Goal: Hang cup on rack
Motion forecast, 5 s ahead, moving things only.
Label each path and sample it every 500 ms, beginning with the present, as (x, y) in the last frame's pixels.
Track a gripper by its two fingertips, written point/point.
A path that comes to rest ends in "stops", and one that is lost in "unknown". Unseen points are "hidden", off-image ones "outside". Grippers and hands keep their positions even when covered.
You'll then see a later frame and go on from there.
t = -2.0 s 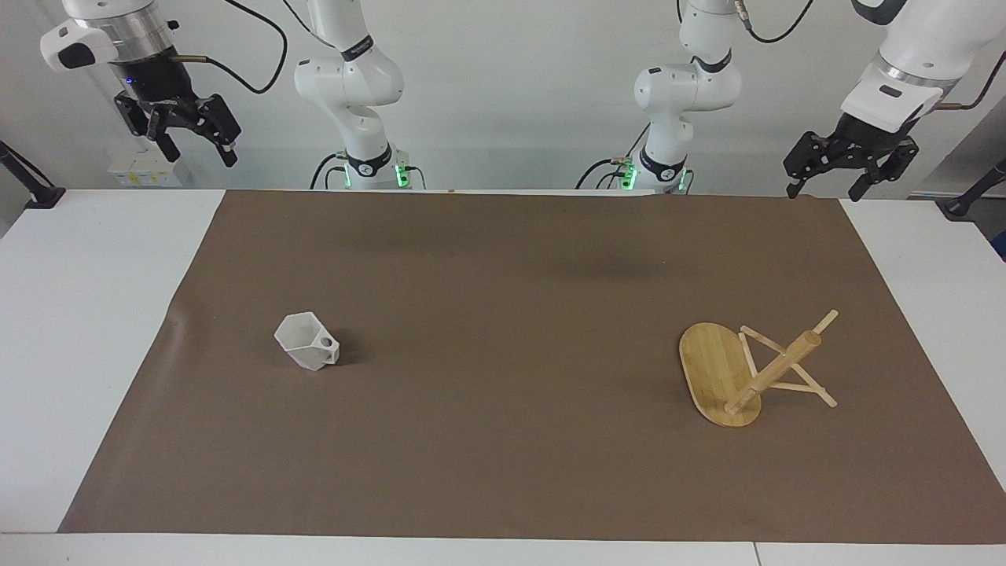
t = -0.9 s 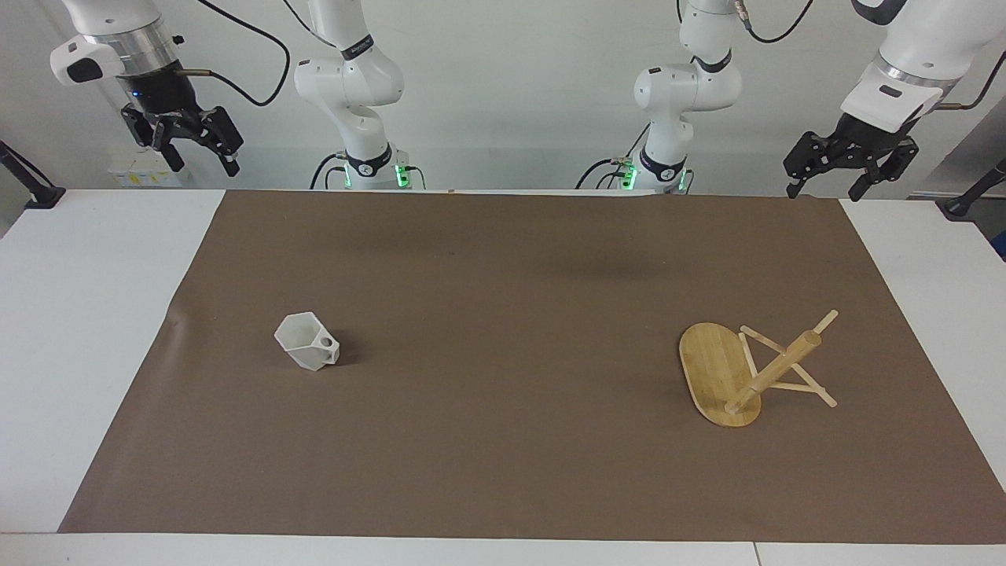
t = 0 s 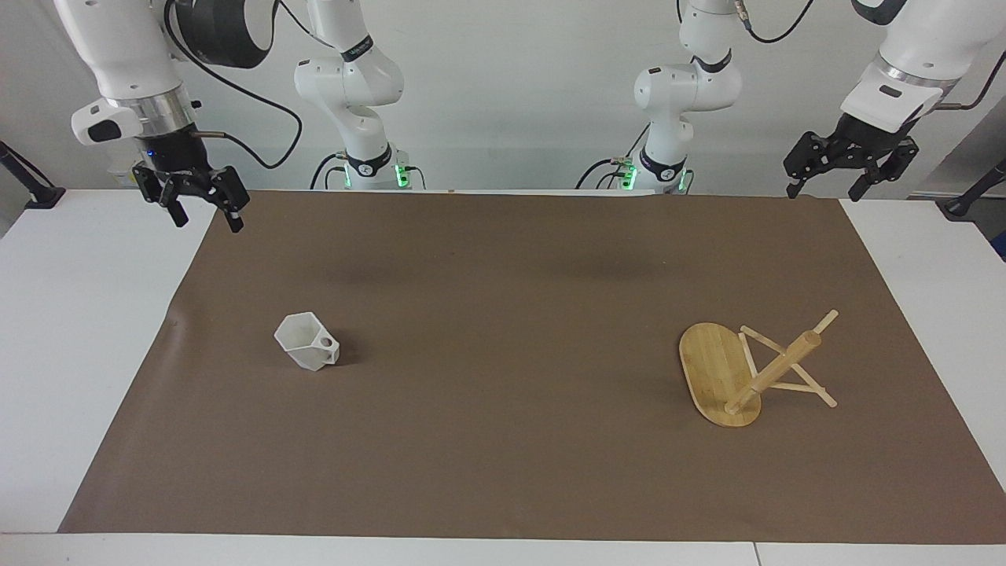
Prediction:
white hexagonal cup: (308, 341) (308, 341) (308, 341) (308, 341) (308, 341) (308, 341) (334, 337) (393, 321) (523, 271) (628, 212) (650, 194)
robot's left gripper: (795, 192)/(854, 194) (795, 192)/(854, 194) (795, 192)/(855, 194) (795, 192)/(855, 194) (795, 192)/(855, 194) (795, 192)/(855, 194) (795, 192)/(855, 194) (796, 192)/(855, 194) (786, 195)/(845, 206) (753, 198)/(805, 228) (725, 192)/(761, 230)
robot's right gripper: (191, 268)/(242, 273) (215, 314)/(263, 319) (241, 327)/(285, 332) (255, 334)/(293, 340) (267, 333)/(299, 340) (282, 338)/(289, 339) (291, 339)/(293, 340) (358, 323)/(359, 323) (501, 277)/(503, 276) (610, 215)/(612, 214) (623, 206)/(624, 204)

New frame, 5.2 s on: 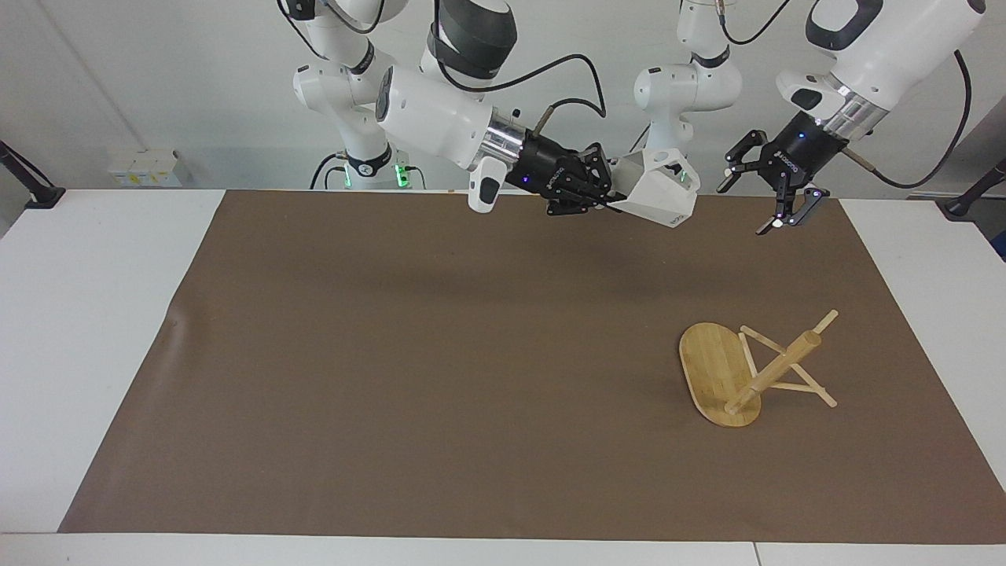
white hexagonal cup: (656, 189) (666, 181) (668, 179) (668, 182) (668, 182) (668, 182) (668, 184) (672, 195) (680, 214) (686, 265) (692, 304)
robot's left gripper: (721, 193)/(755, 231) (685, 198)/(717, 237) (679, 196)/(709, 236) (669, 185)/(695, 225) (669, 188)/(691, 223) (668, 190)/(686, 221) (668, 191)/(687, 221) (673, 198)/(696, 228) (677, 226)/(709, 251) (670, 245)/(705, 262) (671, 292)/(705, 305)
robot's right gripper: (624, 206)/(625, 204) (632, 200)/(634, 199) (637, 197)/(638, 196) (638, 200)/(640, 199) (638, 201)/(639, 200) (637, 201)/(639, 200) (622, 213)/(645, 193) (583, 234)/(621, 202) (430, 265)/(477, 239) (290, 281)/(348, 276) (237, 267)/(297, 265)

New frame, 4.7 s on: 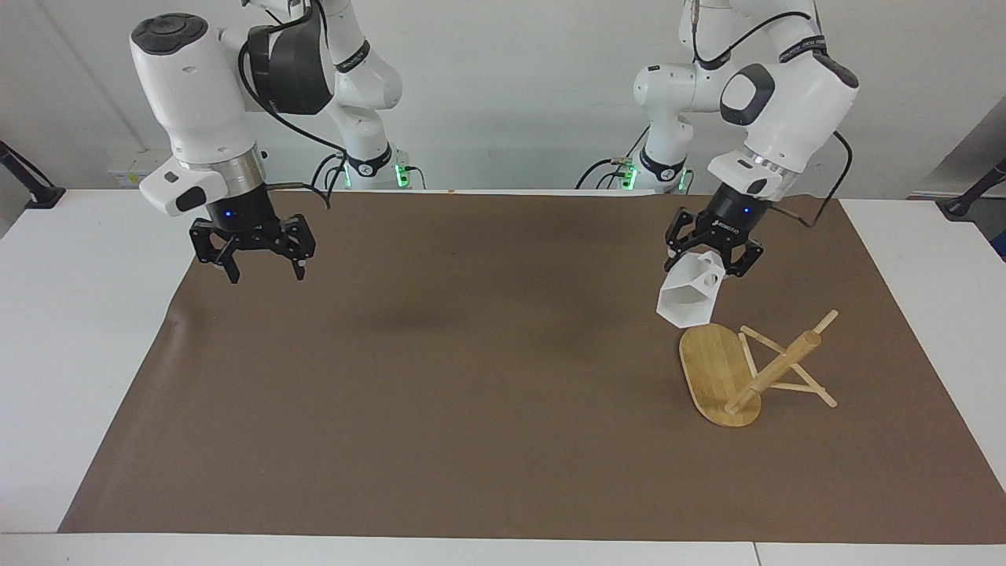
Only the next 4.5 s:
white hexagonal cup: (690, 291) (693, 316) (703, 330) (720, 341) (737, 347) (750, 354) (751, 364) stops
robot's left gripper: (670, 269)/(705, 284) (672, 304)/(706, 316) (679, 310)/(713, 322) (693, 321)/(727, 332) (708, 328)/(742, 337) (713, 333)/(744, 337) (711, 329)/(753, 333) (731, 306)/(780, 311) (750, 238)/(805, 242) (767, 210)/(826, 215)
robot's right gripper: (240, 279)/(300, 276) (218, 253)/(278, 255) (191, 219)/(250, 223) (203, 204)/(255, 204) (231, 206)/(284, 204) (240, 206)/(294, 204) (238, 207)/(292, 205) (218, 205)/(274, 208) stops

